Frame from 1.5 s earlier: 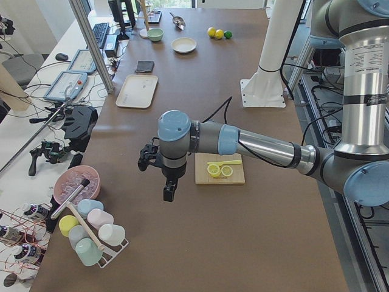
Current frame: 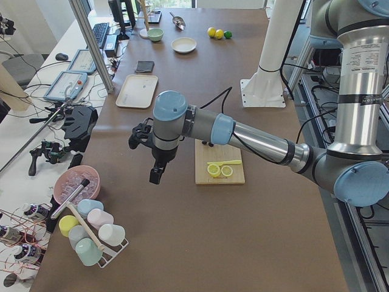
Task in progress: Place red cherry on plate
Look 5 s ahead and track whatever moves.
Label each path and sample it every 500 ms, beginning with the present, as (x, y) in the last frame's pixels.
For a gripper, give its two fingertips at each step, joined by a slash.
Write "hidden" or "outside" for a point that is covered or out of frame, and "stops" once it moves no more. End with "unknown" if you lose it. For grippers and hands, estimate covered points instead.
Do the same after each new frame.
cream round plate: (184, 45) (184, 45) (184, 45) (184, 45) (182, 46) (180, 47) (178, 48) (180, 62) (182, 75) (186, 83) (189, 92)
robot's left gripper: (156, 182)/(166, 162) (149, 170)/(160, 150) (145, 167)/(155, 148) (145, 166)/(155, 148) (144, 166)/(155, 147) (144, 166)/(155, 147) (145, 167)/(156, 148) (145, 168)/(156, 149) stops
robot's right gripper: outside (199, 2)/outside (194, 18)/(193, 13) (187, 34)/(187, 29) (188, 42)/(189, 38) (187, 43)/(188, 42) (184, 44)/(184, 44) (182, 56)/(183, 56) (193, 73)/(193, 73) (199, 84)/(199, 84) (197, 87)/(198, 86)

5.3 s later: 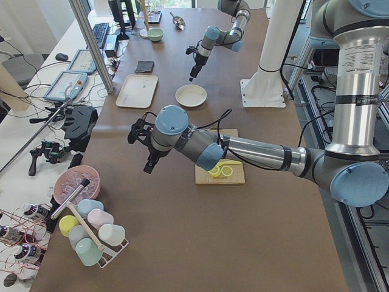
dark red cherry pair: hidden hidden hidden hidden (207, 143) (206, 139) (201, 128) (196, 116) (188, 100) (187, 95) (188, 94)
robot's left gripper: (149, 168)/(159, 149) (165, 148)/(173, 131) (185, 137)/(190, 122) (201, 140)/(204, 127) (209, 144)/(211, 136) (211, 142)/(211, 140) (209, 135)/(209, 135) (199, 114)/(199, 114) (190, 97)/(190, 97) (191, 89)/(191, 89) (191, 92)/(191, 83)
robot's right gripper: (191, 82)/(195, 79) (181, 56)/(185, 51) (180, 31)/(181, 26) (182, 17)/(182, 11) (184, 14)/(183, 8) (184, 14)/(183, 8) (185, 13)/(185, 7) (191, 13)/(190, 7) (193, 13)/(193, 7) stops

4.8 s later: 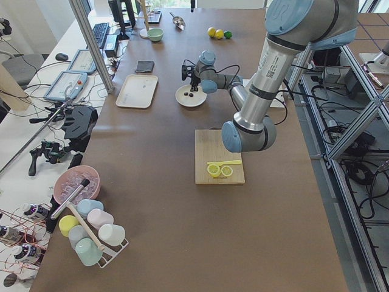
robot's left gripper: (191, 91)/(191, 86) (190, 91)/(190, 78) (172, 90)/(174, 76) (149, 131)/(158, 115) (163, 193)/(172, 172) (177, 217)/(182, 194) (186, 221)/(188, 197) stops
robot's right gripper: (194, 14)/(194, 7) (194, 14)/(194, 8) (196, 14)/(196, 9) (200, 7)/(199, 1) (202, 2)/outside stops

